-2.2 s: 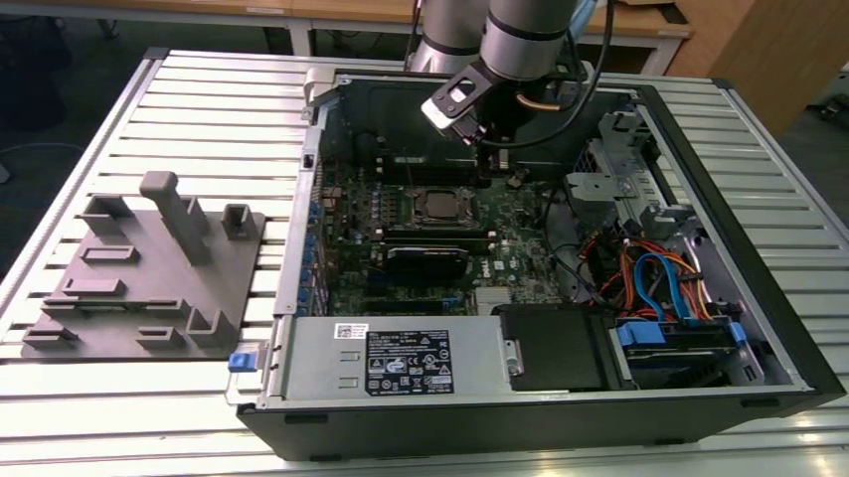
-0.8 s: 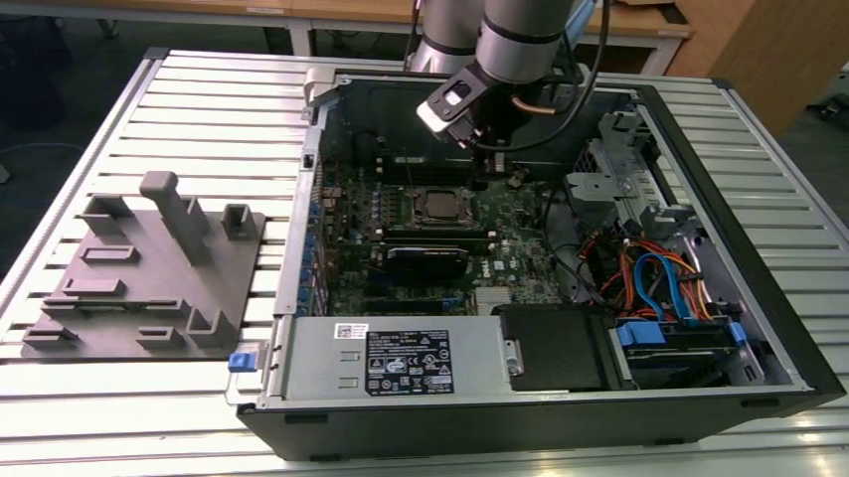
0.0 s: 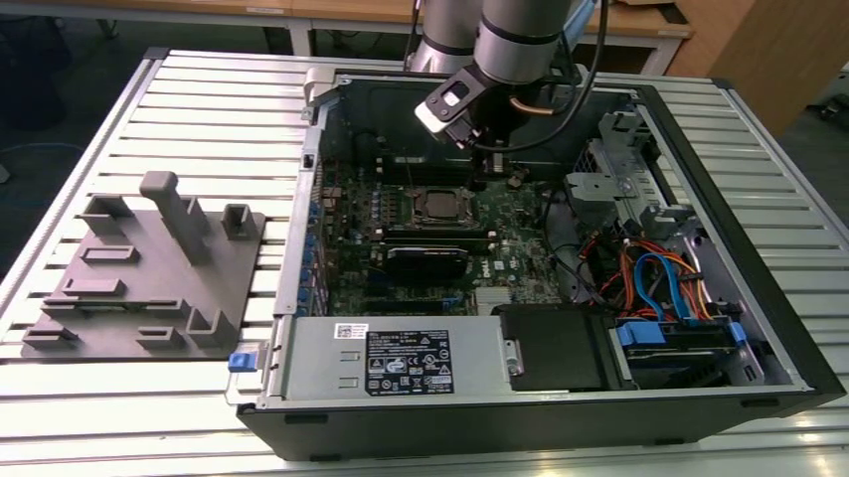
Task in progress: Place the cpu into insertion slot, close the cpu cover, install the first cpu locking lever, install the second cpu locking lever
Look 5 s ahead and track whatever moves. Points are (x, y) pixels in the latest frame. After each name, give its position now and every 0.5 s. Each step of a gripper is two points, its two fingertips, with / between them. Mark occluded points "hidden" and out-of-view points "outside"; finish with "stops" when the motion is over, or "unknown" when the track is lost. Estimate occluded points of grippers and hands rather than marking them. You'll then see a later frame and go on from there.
gripper: (474, 197)/(474, 196) (473, 197)/(473, 196) (472, 197)/(472, 196) (470, 197)/(470, 197) (468, 197)/(468, 197) (464, 197)/(464, 197) (461, 198)/(461, 198) (452, 201)/(452, 201) (444, 202)/(444, 202) stops

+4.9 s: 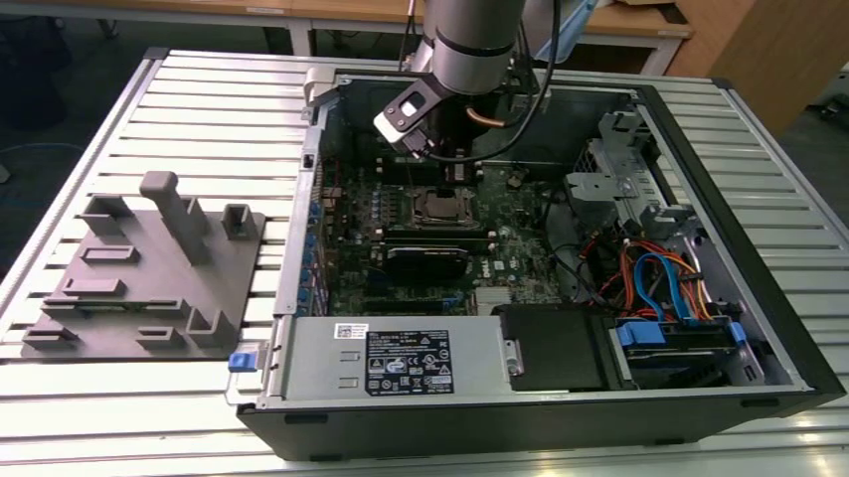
gripper: (443, 203)/(443, 203) (443, 203)/(443, 203) (437, 206)/(437, 206) (425, 210)/(425, 210) stops

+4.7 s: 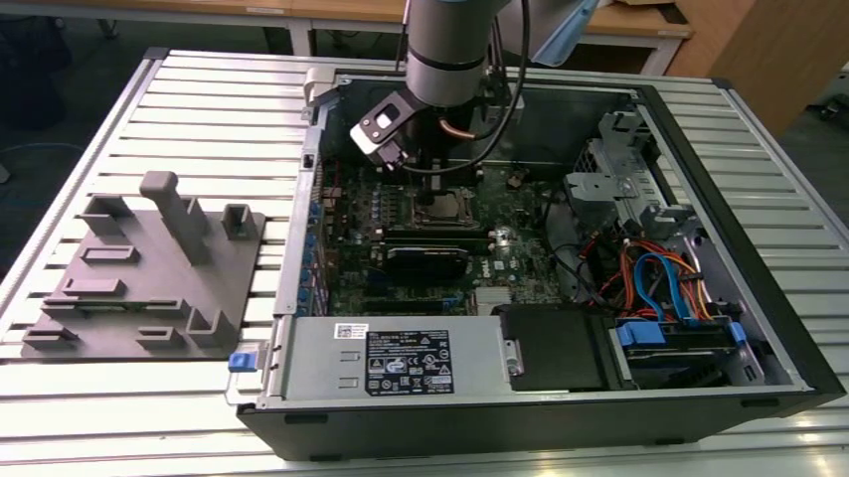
gripper: (424, 210)/(424, 210) (430, 210)/(430, 210) (439, 210)/(439, 210) (442, 210)/(442, 210) (443, 210)/(443, 210) (443, 210)/(443, 210) (443, 209)/(443, 209) (444, 203)/(444, 203) stops

